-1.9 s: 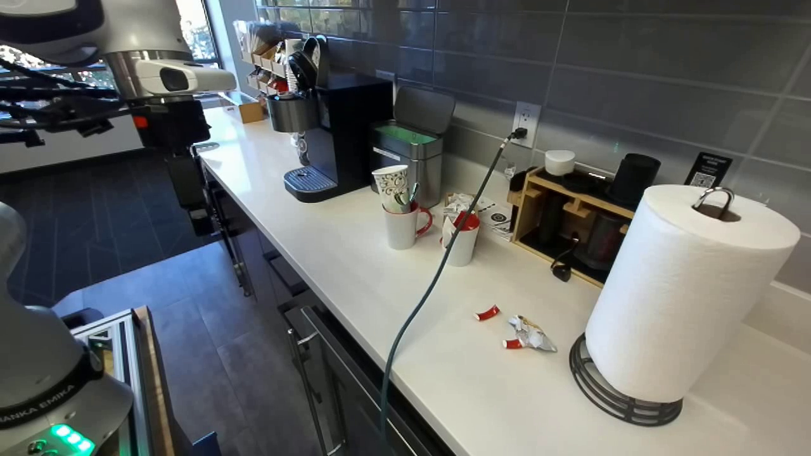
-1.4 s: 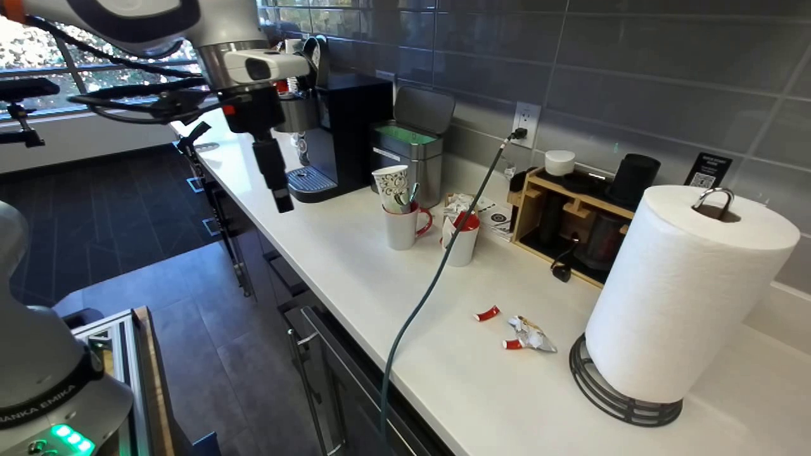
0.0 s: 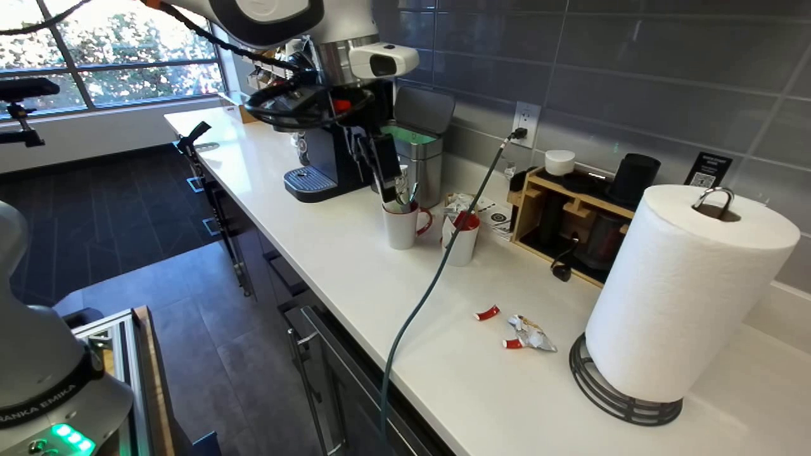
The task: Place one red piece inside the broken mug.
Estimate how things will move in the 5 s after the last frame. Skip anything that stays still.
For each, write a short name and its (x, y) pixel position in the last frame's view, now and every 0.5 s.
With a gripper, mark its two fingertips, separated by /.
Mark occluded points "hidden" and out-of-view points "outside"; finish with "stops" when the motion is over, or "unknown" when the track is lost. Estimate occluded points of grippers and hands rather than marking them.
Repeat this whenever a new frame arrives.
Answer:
red mug handle piece: (487, 313) (487, 313) (487, 313) (487, 313) (487, 313) (487, 313) (487, 313) (487, 313) (487, 317) (495, 299) (480, 247)
gripper: (391, 201)/(370, 184) (458, 217)/(434, 201) (483, 282)/(461, 260) (465, 308)/(445, 281) (486, 329)/(462, 298) (487, 324)/(461, 294) (477, 327)/(459, 305) (489, 331)/(473, 307) (489, 325)/(484, 318) (507, 313)/(501, 307) (481, 248)/(474, 244)

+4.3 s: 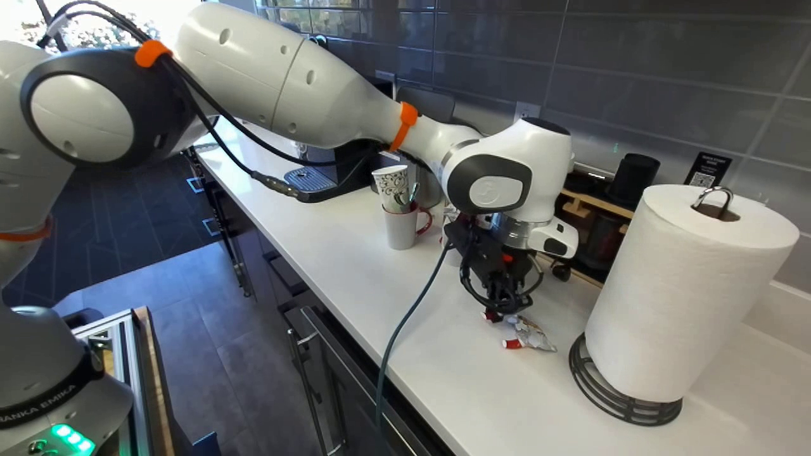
red mug handle piece: (494, 314) (494, 268) (451, 205) (429, 193) (437, 191) (444, 199) (450, 204) (456, 210) (457, 214) (461, 224) hidden
gripper: (497, 322)/(492, 315) (501, 272)/(494, 267) (454, 209)/(446, 207) (432, 193)/(425, 193) (445, 192)/(438, 193) (449, 198)/(442, 199) (456, 202)/(449, 203) (464, 209)/(458, 210) (467, 216)/(461, 216) (475, 218)/(457, 219) (489, 211)/(454, 210)

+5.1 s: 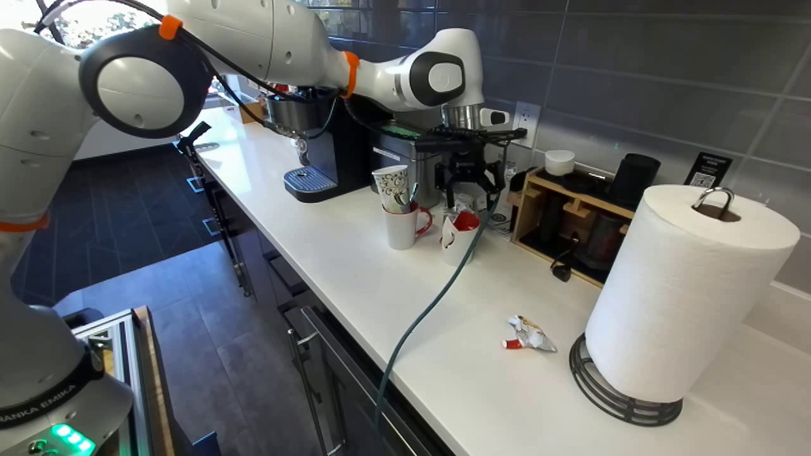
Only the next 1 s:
gripper: (490, 210)/(454, 209) (496, 232)/(453, 225) (466, 278)/(425, 254)

